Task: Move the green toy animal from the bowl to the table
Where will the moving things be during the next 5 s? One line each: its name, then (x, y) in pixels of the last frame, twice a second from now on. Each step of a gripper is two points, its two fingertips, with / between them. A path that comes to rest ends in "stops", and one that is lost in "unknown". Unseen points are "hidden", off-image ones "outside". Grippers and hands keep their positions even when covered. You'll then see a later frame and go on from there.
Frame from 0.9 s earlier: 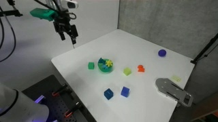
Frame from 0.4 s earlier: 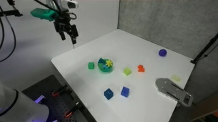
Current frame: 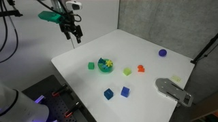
dark green toy animal: (102, 61) (102, 61) (102, 61) (102, 61) (102, 61) (102, 61) (102, 61) (106, 59) (110, 57) (114, 56) (125, 73)
gripper: (79, 43)/(70, 40) (89, 42)/(81, 38) (95, 47)/(89, 42) (101, 53)/(96, 47) (103, 58)/(99, 52) (103, 61)/(100, 56) (103, 63)/(100, 58) (103, 62)/(101, 59) (104, 55)/(103, 53) (115, 56)/(113, 55) (126, 72)/(124, 71)

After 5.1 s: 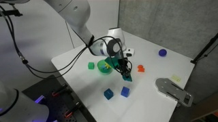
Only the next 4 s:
dark green toy animal: (127, 78) (133, 94) (132, 96) (129, 99) (127, 103) stops
gripper: (127, 77)/(126, 76) (133, 94)/(131, 92) (132, 96)/(131, 95) (132, 93)/(127, 89) (133, 86)/(126, 81) (126, 77)/(120, 71) (116, 65)/(110, 59) (111, 53)/(104, 47) (104, 40)/(96, 34)

